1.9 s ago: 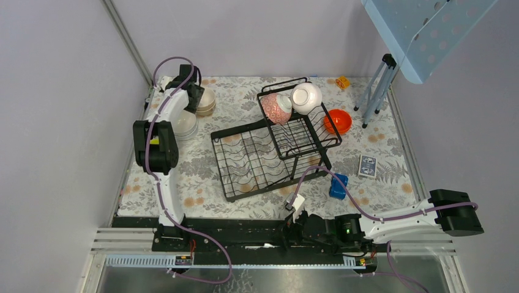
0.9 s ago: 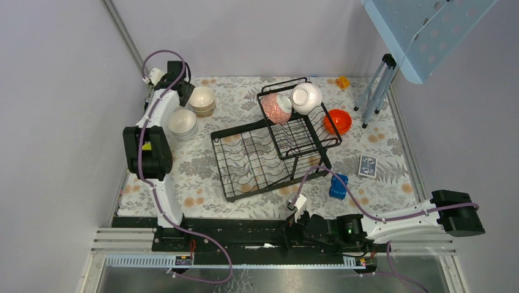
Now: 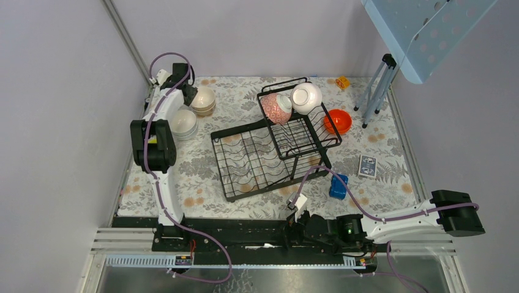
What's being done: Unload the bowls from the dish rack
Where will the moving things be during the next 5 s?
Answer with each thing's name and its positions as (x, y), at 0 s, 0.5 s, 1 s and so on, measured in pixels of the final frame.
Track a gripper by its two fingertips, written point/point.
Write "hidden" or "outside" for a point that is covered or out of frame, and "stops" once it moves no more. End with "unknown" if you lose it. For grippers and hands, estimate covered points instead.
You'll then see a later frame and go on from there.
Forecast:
robot's left gripper: (188, 100)/(191, 95) (197, 86)/(209, 68) (202, 103)/(218, 90) (223, 108)/(235, 101) (253, 109)/(261, 104) (260, 113)/(267, 107) (264, 111)/(270, 107) (268, 112)/(273, 108) (274, 111)/(276, 109) (276, 109)/(277, 108) (278, 108)/(278, 108)
robot's right gripper: (273, 237)/(286, 219) (272, 239)/(284, 220) (250, 226)/(263, 199) (265, 123)/(292, 113) (294, 107)/(317, 110) (287, 100)/(303, 104) (285, 98)/(297, 101) (279, 101)/(290, 103) (279, 101)/(289, 104) (280, 101)/(290, 103) (279, 98)/(294, 102)

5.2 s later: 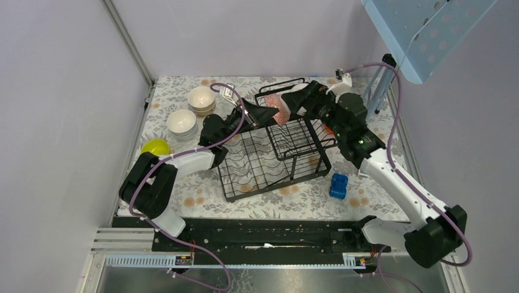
pink patterned bowl: (278, 108) (279, 108) (279, 106) (275, 96) (273, 121) (262, 147) (246, 171) (253, 189) (254, 196) (263, 209) (275, 223)
robot's left gripper: (278, 108)/(278, 108) (278, 107)/(278, 107) (278, 105)/(278, 105) (274, 96)/(274, 96) (274, 126)/(274, 126) (257, 169)/(257, 169) (251, 182)/(251, 182) (260, 200)/(260, 201) (259, 216)/(259, 217) (261, 233)/(262, 233) (268, 239)/(268, 239)
robot's right gripper: (283, 95)/(299, 99) (297, 119)/(308, 120) (301, 141)/(311, 137) (309, 159)/(320, 151) (313, 174)/(323, 163) (315, 180)/(325, 170) (313, 188)/(325, 176) (314, 185)/(328, 180) (313, 183)/(330, 184) (310, 186)/(326, 184) (298, 202)/(314, 194)

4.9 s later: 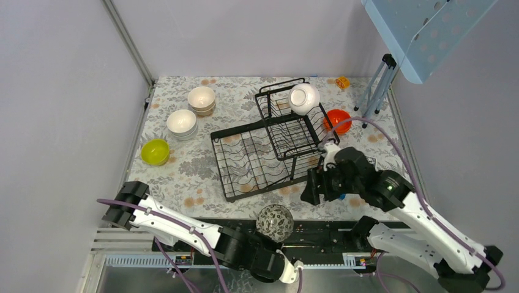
pink patterned bowl: (275, 223) (278, 226) (280, 229) (280, 229) (280, 229) (283, 225) (290, 219) (291, 215) (290, 213) (289, 210) (287, 209)
robot's left gripper: (268, 239)/(268, 239) (266, 241)/(266, 242) (270, 243)/(269, 243) (270, 243)/(269, 243) (270, 243)/(270, 243) (278, 228)/(268, 250) (275, 207)/(280, 238) (269, 203)/(292, 215) (263, 202)/(279, 201) (266, 204)/(280, 204) (270, 205)/(274, 204)
robot's right gripper: (301, 198)/(316, 191) (293, 212)/(305, 204) (291, 215)/(299, 209) (289, 216)/(295, 211) (289, 219)/(291, 217) (294, 215)/(294, 215) (303, 211)/(303, 211) (310, 202)/(310, 202) (306, 201)/(306, 201) (302, 202)/(302, 202) (301, 202)/(301, 202)

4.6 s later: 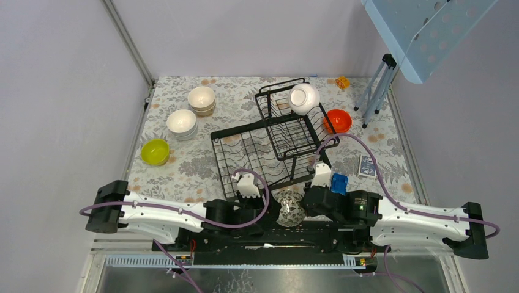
pink patterned bowl: (289, 209) (287, 209) (285, 209) (283, 207) (276, 195) (234, 168) (206, 152) (195, 156) (193, 159) stops
robot's left gripper: (265, 204)/(280, 204) (269, 205)/(274, 205) (270, 204)/(271, 204) (271, 203)/(271, 203) (259, 189)/(260, 189) (210, 161)/(211, 161) (186, 155)/(186, 155) (180, 170)/(180, 170) (181, 176)/(181, 176) (181, 175)/(182, 173) (178, 178)/(186, 160)
robot's right gripper: (302, 202)/(302, 202) (300, 202)/(300, 202) (299, 202)/(299, 202) (287, 205)/(300, 201) (284, 206)/(302, 194) (287, 219)/(301, 203) (276, 235)/(289, 222) (269, 235)/(281, 224) stops

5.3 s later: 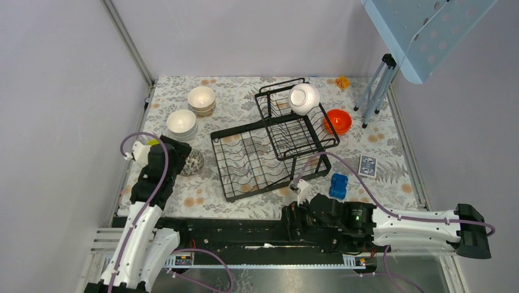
robot's left gripper: (176, 164)/(186, 144) (185, 146)/(203, 131) (226, 120)/(249, 118) (258, 103)/(280, 106) (267, 99)/(287, 101) (276, 94)/(293, 93) (279, 98)/(295, 97) stops
robot's right gripper: (272, 233)/(285, 221) (269, 220)/(284, 206) (269, 199)/(286, 181) (274, 137)/(301, 121) (310, 81)/(335, 84) (319, 80)/(332, 91) (315, 83)/(327, 94) (310, 86)/(320, 96) (308, 87)/(317, 96) stops

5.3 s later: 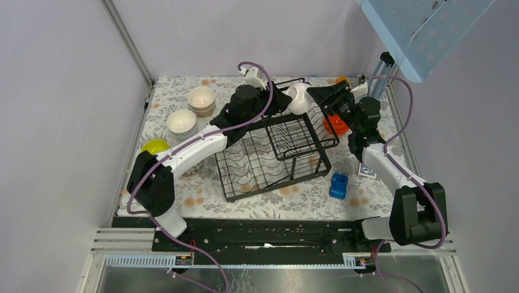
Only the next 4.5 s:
white bowl: (299, 98) (296, 98) (293, 99) (291, 98) (289, 97) (287, 99) stops
black wire dish rack: (275, 143) (271, 144) (268, 144) (265, 144) (263, 143) (261, 143) stops
robot's left gripper: (283, 99)/(291, 98) (281, 99)/(289, 97) (279, 98)/(286, 97) (275, 97)/(282, 96) (273, 97)/(280, 95) (268, 97)/(280, 94) (263, 97)/(279, 94) (259, 100)/(278, 96) (260, 98)/(278, 93) (237, 99)/(254, 94)
robot's right gripper: (307, 89)/(312, 96) (304, 90)/(307, 95) (299, 93)/(300, 96) (295, 92)/(295, 93) (294, 91)/(293, 92) (292, 93)/(292, 93) stops

